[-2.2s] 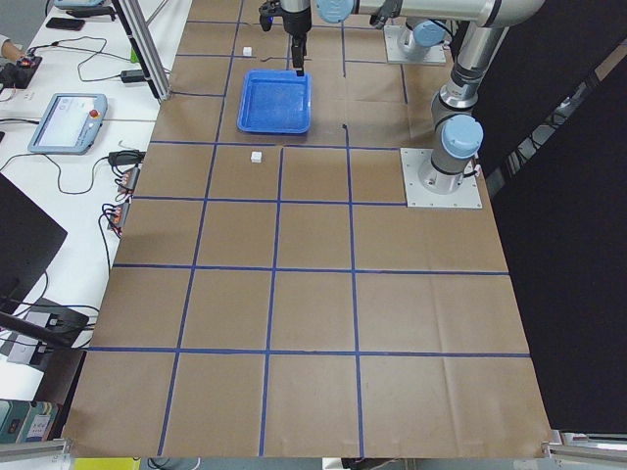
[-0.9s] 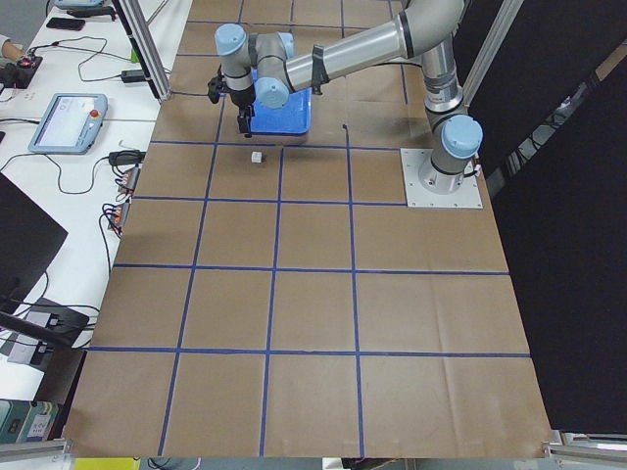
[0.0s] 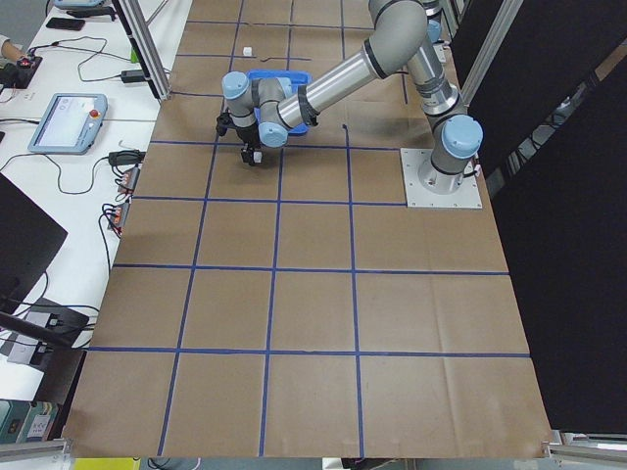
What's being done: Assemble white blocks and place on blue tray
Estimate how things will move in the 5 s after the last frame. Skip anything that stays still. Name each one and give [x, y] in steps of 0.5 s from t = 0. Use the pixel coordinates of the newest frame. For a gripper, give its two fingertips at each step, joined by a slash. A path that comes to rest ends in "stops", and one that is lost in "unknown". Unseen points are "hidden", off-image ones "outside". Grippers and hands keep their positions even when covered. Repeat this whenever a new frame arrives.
small white block: [257, 157] [260, 143] [262, 129] [267, 115] [276, 102] [281, 97] [281, 100] stops
small white block: [247, 51] hidden hidden hidden [247, 51] [247, 51] [247, 50] [248, 49] [251, 51] [255, 55] [260, 58]
left gripper: outside outside outside [233, 25]/[257, 25] [237, 39]/[261, 39] [240, 46]/[261, 46] [241, 47]/[257, 47] [243, 47]/[254, 47] [246, 49]/[256, 49] [250, 53]/[261, 53] [255, 56]/[265, 56]
right gripper: [252, 164]/[257, 153] [255, 149]/[261, 139] [257, 133]/[264, 125] [262, 118]/[270, 112] [271, 103]/[281, 101] [274, 96]/[287, 96] [271, 96]/[288, 96] [267, 96]/[289, 97] [273, 88]/[297, 86] [281, 76]/[307, 72] [290, 65]/[317, 58]

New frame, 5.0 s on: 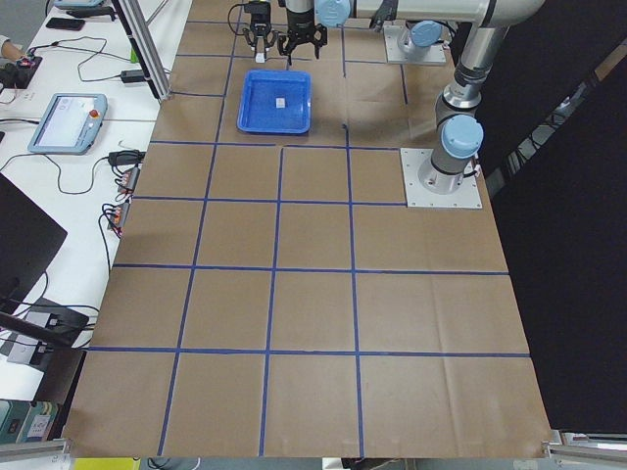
small white block: [260, 58] [268, 74] [276, 91] [278, 95] stops
left gripper: [255, 56]/[265, 56] [263, 73]/[274, 73] [271, 90]/[282, 90] [273, 94]/[284, 94] [275, 96]/[286, 96] [275, 96]/[286, 96] [275, 97]/[286, 97] [275, 97]/[286, 97] [274, 97]/[288, 97] [270, 94]/[292, 96] [267, 82]/[288, 87]
right gripper: [290, 65]/[317, 58] [294, 60]/[310, 54] [299, 56]/[303, 51] stops

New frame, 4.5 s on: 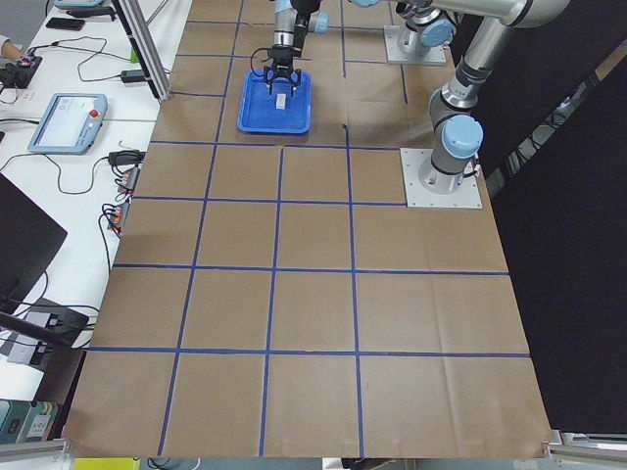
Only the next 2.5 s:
left gripper: [270, 94]/[292, 96] [267, 82]/[288, 87] outside outside outside outside

